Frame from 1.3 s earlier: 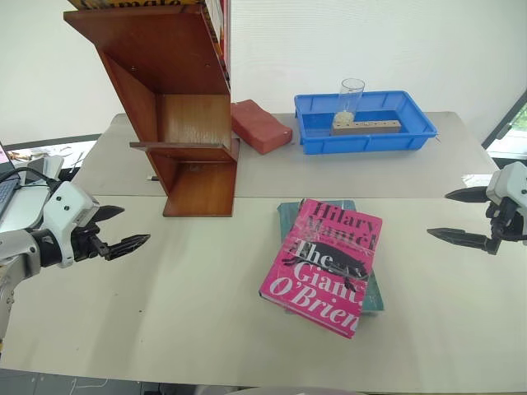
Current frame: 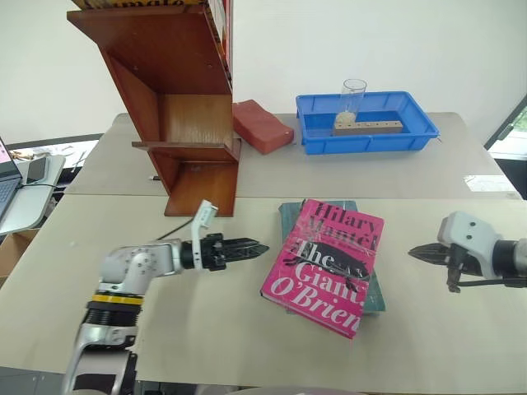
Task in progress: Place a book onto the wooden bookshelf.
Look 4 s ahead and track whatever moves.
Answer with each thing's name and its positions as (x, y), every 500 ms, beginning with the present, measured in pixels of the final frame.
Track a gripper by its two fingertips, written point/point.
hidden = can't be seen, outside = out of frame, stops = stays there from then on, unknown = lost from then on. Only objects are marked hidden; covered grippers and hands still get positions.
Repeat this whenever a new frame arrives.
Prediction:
pink hardcover book: (326, 263) (319, 261) (311, 258) (286, 202) (279, 110) (250, 92) (194, 125) (183, 132) (183, 132)
left gripper: (260, 243)/(269, 248) (282, 244)/(285, 249) (291, 244)/(288, 250) (269, 201)/(266, 208) (260, 108)/(266, 124) (243, 85)/(251, 105) (209, 116)/(211, 133) (153, 96)/(164, 146) (155, 165)/(169, 213)
right gripper: (408, 252)/(408, 253) (379, 253)/(380, 255) (353, 253)/(354, 256) (359, 229)/(361, 231) (370, 187)/(371, 188) (364, 167)/(365, 168) (353, 162)/(354, 164) (353, 159)/(354, 161) (368, 182)/(369, 184)

